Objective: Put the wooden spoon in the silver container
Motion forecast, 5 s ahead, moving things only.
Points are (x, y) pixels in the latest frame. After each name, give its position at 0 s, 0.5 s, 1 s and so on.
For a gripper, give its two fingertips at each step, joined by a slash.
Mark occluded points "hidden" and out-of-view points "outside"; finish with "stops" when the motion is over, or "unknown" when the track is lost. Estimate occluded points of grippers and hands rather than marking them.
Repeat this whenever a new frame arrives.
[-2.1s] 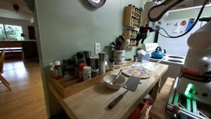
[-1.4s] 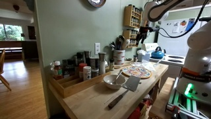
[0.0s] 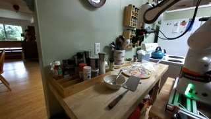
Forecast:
wooden spoon: (123, 66) (123, 66) (123, 66) (123, 66) (123, 66) (123, 66) (123, 66) (123, 66) (123, 66) (123, 66) (124, 61)
gripper: (139, 46)/(134, 48) (138, 53)/(131, 54) (135, 57)/(127, 56) (133, 61)/(124, 59) (132, 61)/(124, 59) (129, 63)/(121, 61) (128, 65)/(121, 64) (127, 66)/(120, 65) (124, 67)/(121, 66) (123, 67)/(122, 66) (124, 64)/(122, 63)

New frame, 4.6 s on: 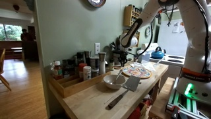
wooden spoon: (123, 66) (124, 60) (126, 54) (127, 45) (124, 35) (119, 32) (117, 34) (116, 39) (116, 41) (117, 45) (116, 47)
gripper: (123, 67)/(122, 66) (124, 63)/(123, 62) (128, 56)/(126, 55) (129, 46)/(127, 46) (125, 37)/(123, 36) (119, 33)/(118, 32) (116, 34)/(116, 34) (115, 39)/(115, 39) (115, 40)/(115, 39) (117, 44)/(117, 43) (117, 44)/(117, 43)

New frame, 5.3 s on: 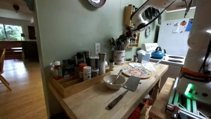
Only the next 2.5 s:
gripper: (118, 42)/(118, 40) (123, 42)/(120, 38) (128, 44)/(122, 38) (132, 46)/(125, 42) (136, 48)/(128, 46) (140, 49)/(133, 49)

